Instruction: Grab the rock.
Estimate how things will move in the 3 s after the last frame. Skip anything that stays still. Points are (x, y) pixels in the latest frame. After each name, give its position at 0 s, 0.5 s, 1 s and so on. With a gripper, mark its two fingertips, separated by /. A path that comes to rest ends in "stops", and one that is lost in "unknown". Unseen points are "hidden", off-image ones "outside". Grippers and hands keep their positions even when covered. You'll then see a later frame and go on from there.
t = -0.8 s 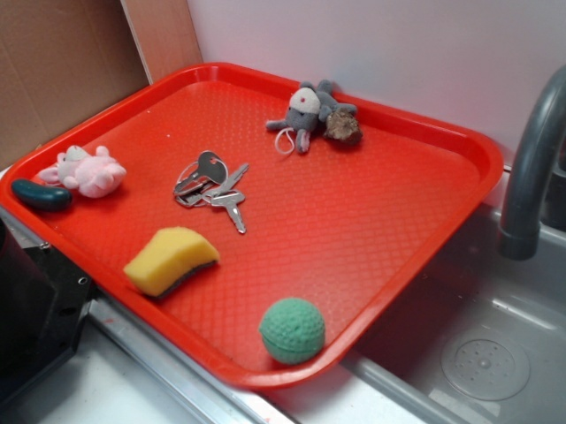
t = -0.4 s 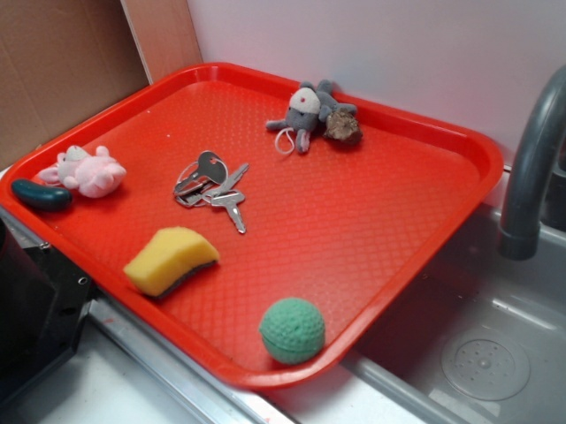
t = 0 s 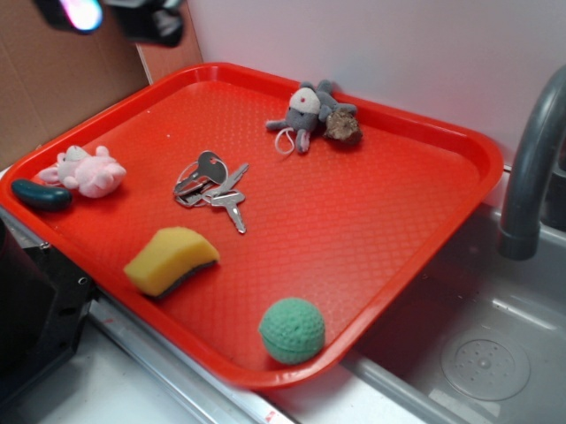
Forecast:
brown rock: (343, 128) (343, 128) (343, 128) (343, 128) (341, 125) (291, 76) (241, 26)
robot's right gripper: (106, 38)/(172, 48) (166, 47)/(231, 55) (248, 69)/(301, 90) (306, 104)/(365, 119) (326, 134)/(378, 144) (314, 134)/(357, 147) (243, 43)/(281, 57)

